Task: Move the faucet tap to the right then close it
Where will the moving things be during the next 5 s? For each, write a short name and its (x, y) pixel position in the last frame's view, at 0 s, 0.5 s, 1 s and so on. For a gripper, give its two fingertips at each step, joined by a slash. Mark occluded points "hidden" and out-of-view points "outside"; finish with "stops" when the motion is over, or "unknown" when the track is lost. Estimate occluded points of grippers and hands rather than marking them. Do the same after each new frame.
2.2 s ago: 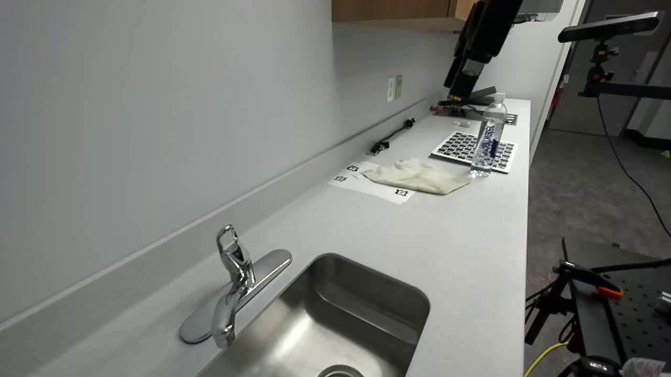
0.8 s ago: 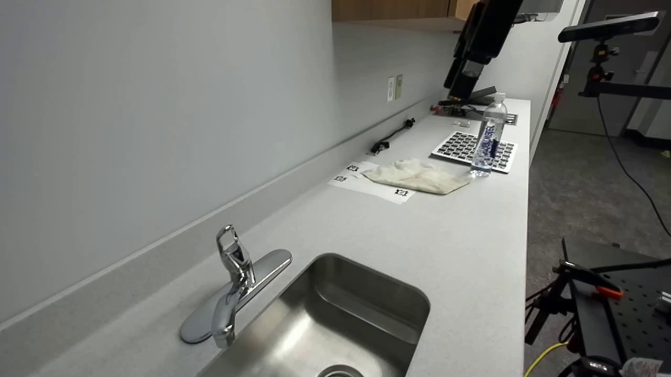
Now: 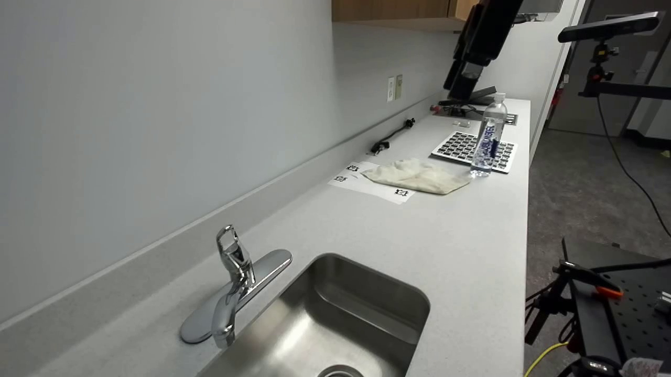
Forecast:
gripper: (450, 90)/(457, 98) (434, 116)/(436, 129) (397, 142)/(392, 159) (357, 158)/(347, 179) (354, 162)/(343, 183) (351, 174)/(339, 197) (312, 204)/(290, 232) (262, 220)/(229, 251) (224, 244)/(180, 282) (225, 244)/(182, 282) (224, 253)/(189, 287)

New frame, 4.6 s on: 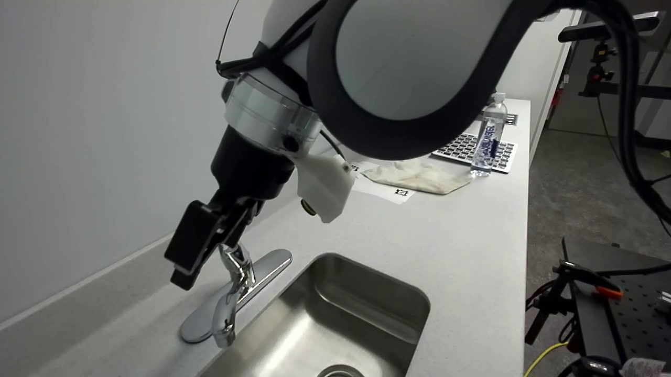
gripper: (225, 245)/(182, 282) (220, 259)/(189, 288) (192, 287)/(185, 295) (175, 311)/(174, 311) (172, 315)/(171, 316) (188, 326)/(188, 327) (203, 316)/(203, 317) (220, 310)/(219, 311) (214, 298)/(214, 299) (195, 309)/(195, 309) (190, 338)/(189, 338)

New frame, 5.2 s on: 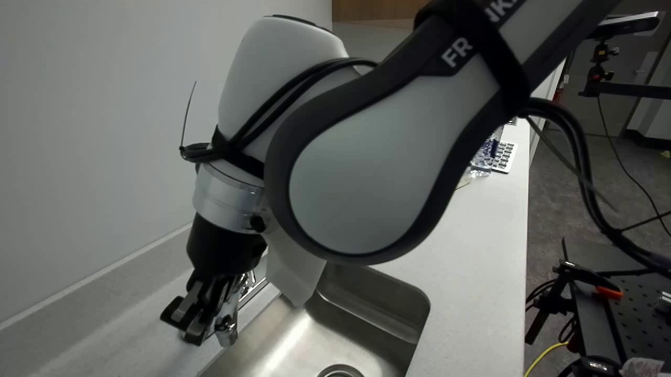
chrome faucet spout: (228, 315) (232, 314) (258, 305) (276, 291) (289, 279) (292, 275) stops
gripper: (194, 338)/(194, 339) (203, 334)/(203, 335) (239, 324)/(238, 325) (269, 308)/(268, 309) (286, 291)/(286, 292) (291, 285)/(290, 285) (286, 277)/(285, 277) (266, 224)/(266, 224) (240, 213)/(239, 213) (218, 223)/(218, 223) (212, 231)/(212, 231)

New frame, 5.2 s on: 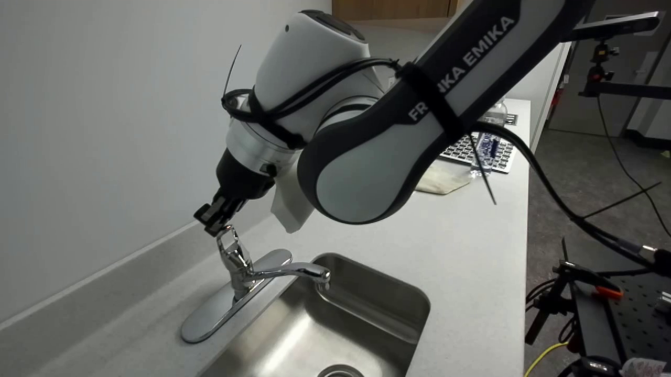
chrome faucet handle: (232, 248) (234, 248) (241, 252) (250, 254) stops
gripper: (211, 232)/(211, 232) (217, 232)/(217, 232) (239, 241)/(239, 241) (261, 252)/(261, 253) (263, 248)/(262, 249) (256, 221)/(256, 221) (273, 180)/(273, 181) (311, 154)/(311, 154) (328, 152)/(328, 153) (342, 144)/(337, 148) (358, 133)/(337, 149)

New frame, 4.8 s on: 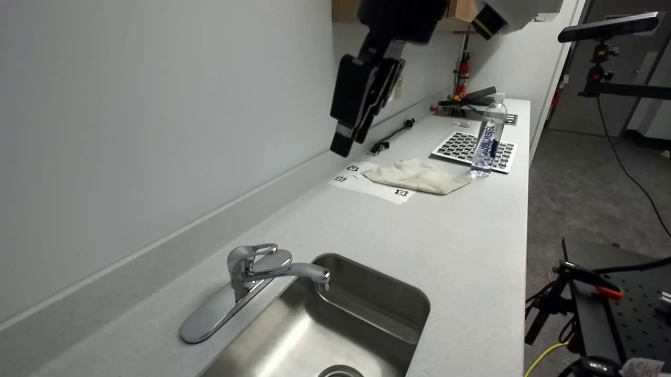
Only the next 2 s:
gripper: (354, 139)/(339, 150) (363, 127)/(336, 147) stops

